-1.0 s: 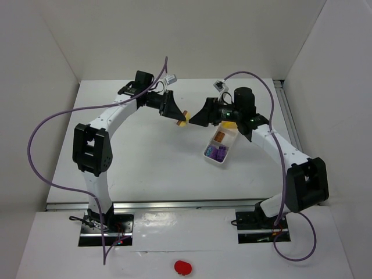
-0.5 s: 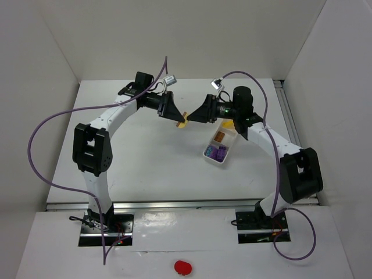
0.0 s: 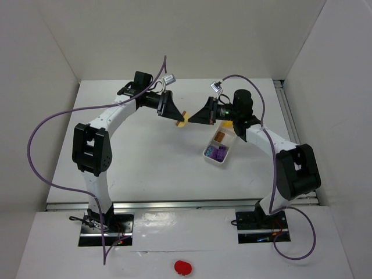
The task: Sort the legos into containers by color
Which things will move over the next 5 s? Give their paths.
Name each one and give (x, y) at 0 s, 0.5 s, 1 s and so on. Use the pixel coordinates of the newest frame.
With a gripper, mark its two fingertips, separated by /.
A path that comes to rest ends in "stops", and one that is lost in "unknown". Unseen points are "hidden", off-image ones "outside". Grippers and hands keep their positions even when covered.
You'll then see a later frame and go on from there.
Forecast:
rounded yellow lego piece: (184, 120) (184, 121) (184, 121) (184, 121) (184, 121) (184, 121) (185, 121) (185, 121) (188, 123) (198, 124) (213, 123)
robot's left gripper: (184, 120)/(184, 120) (184, 120)/(184, 120) (184, 120)/(184, 120) (184, 120)/(184, 120) (185, 121)/(184, 121) (184, 123)/(185, 123) (184, 123)/(185, 123) (184, 123)/(184, 123) (185, 122)/(186, 122) (178, 114)/(179, 114) (177, 118)/(180, 117)
robot's right gripper: (188, 120)/(189, 120) (189, 120)/(190, 120) (188, 119)/(192, 120) (185, 118)/(187, 118) (186, 119)/(187, 119) (187, 118)/(188, 118) (187, 118)/(189, 118) (187, 118)/(189, 118) (190, 118)/(193, 119) (197, 124)/(200, 125) (219, 124)/(225, 126)

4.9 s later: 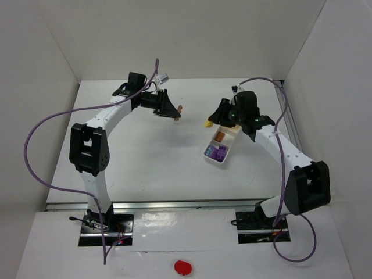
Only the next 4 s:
flat brown lego plate: (178, 113) (179, 117) (179, 118) (179, 119) (182, 120) (216, 124) (221, 126) (226, 132) (231, 139)
rounded yellow lego piece: (209, 123) (227, 125) (232, 123) (231, 123) (232, 122) stops
robot's left gripper: (178, 117)/(180, 116) (178, 121)/(181, 120) (178, 122)/(181, 121) (178, 123)/(181, 122) (181, 124)/(184, 124) (214, 127)/(217, 128) (217, 128)/(221, 128) (222, 132)/(227, 132) (222, 134)/(233, 135)
robot's right gripper: (210, 119)/(215, 120) (231, 129)/(237, 131) (235, 119)/(241, 121) (231, 120)/(240, 123) (234, 110)/(241, 113) (247, 121)/(254, 126) (260, 122)/(269, 129) (261, 123)/(270, 130) (258, 122)/(272, 132)

